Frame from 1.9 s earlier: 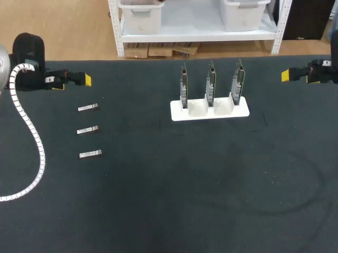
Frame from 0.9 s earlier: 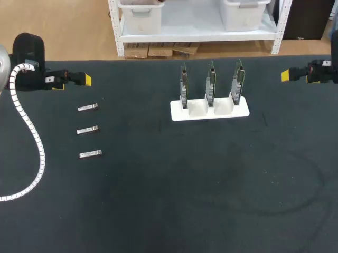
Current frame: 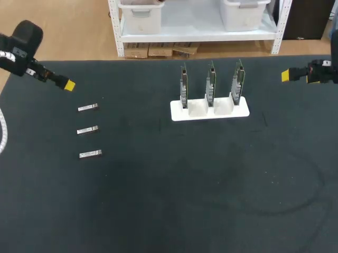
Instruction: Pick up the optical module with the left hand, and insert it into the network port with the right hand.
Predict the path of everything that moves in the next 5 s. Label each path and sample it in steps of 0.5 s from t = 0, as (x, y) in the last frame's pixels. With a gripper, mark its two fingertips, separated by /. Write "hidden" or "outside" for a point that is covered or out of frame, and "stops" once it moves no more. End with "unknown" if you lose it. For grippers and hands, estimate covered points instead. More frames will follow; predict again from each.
silver optical module: (88, 108) (88, 108) (88, 108) (88, 108) (88, 108) (88, 108) (88, 108) (88, 108) (88, 108) (90, 109) (92, 92)
robot's left gripper: (52, 77)/(71, 87) (73, 81)/(82, 98) (76, 87)/(79, 108) (79, 97)/(82, 118) (79, 98)/(81, 119) (79, 97)/(82, 117) (81, 98)/(84, 118) (81, 101)/(85, 120) (81, 103)/(85, 122) (83, 109)/(84, 114) (86, 99)/(87, 101)

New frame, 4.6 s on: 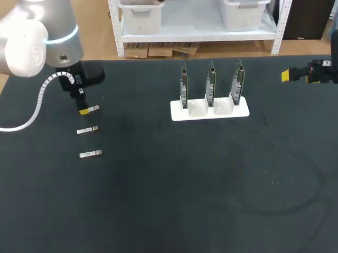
silver optical module: (90, 110) (93, 88) (99, 55) (114, 40) (125, 35) (138, 35) (151, 34) (161, 35) (170, 36) (176, 39) (181, 42)
robot's left gripper: (83, 110)/(84, 112) (86, 93)/(88, 95) (92, 57)/(93, 58) (110, 44)/(111, 46) (125, 38)/(126, 40) (132, 39)/(132, 41) (147, 36)/(147, 38) (147, 36)/(147, 38) (169, 41)/(169, 43) (175, 43)/(175, 46) (180, 52)/(180, 54)

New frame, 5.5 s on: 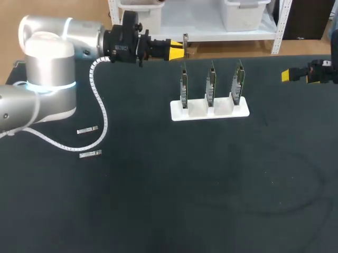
robot's right gripper: (284, 78)/(307, 80) (284, 78)/(307, 80) (284, 78)/(307, 80) (281, 65)/(304, 62) (256, 53)/(274, 41) (258, 49)/(269, 39) (243, 45)/(246, 31) (226, 49)/(224, 34) (209, 49)/(204, 33) (194, 51)/(188, 35) (185, 52)/(179, 37)

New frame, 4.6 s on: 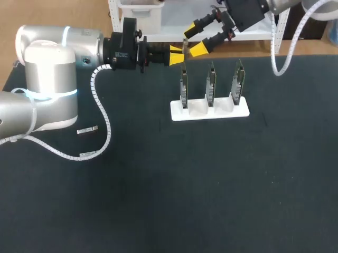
robot's left gripper: (183, 54)/(183, 57) (183, 54)/(183, 57) (183, 54)/(183, 57) (183, 54)/(183, 57) (183, 54)/(183, 57) (183, 54)/(183, 57) (183, 54)/(183, 57) (183, 55)/(183, 57) (182, 50)/(183, 62) (179, 47)/(181, 65) (165, 55)/(168, 73)
robot's right gripper: (191, 52)/(185, 36) (185, 52)/(178, 37) (187, 50)/(180, 36) (191, 50)/(184, 36) (190, 52)/(183, 39) (188, 54)/(181, 40) (184, 51)/(180, 42) (184, 47)/(183, 45) (185, 46)/(184, 44) stops

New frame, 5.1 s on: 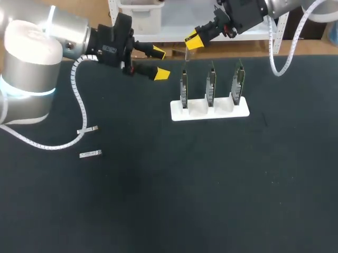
silver optical module: (187, 50) (188, 51) (189, 51) (190, 51) (190, 53) (188, 57) (184, 59) (183, 60) (184, 61) stops
robot's left gripper: (164, 56)/(168, 74) (166, 61)/(170, 79) (170, 66)/(174, 83) stops
robot's right gripper: (187, 45)/(186, 43) (188, 45)/(187, 43) (189, 46)/(188, 43) (189, 45)/(188, 43) (189, 47)/(188, 45) (189, 54)/(188, 51) (183, 56)/(181, 53) (182, 55)/(181, 53) (185, 57)/(184, 55) stops

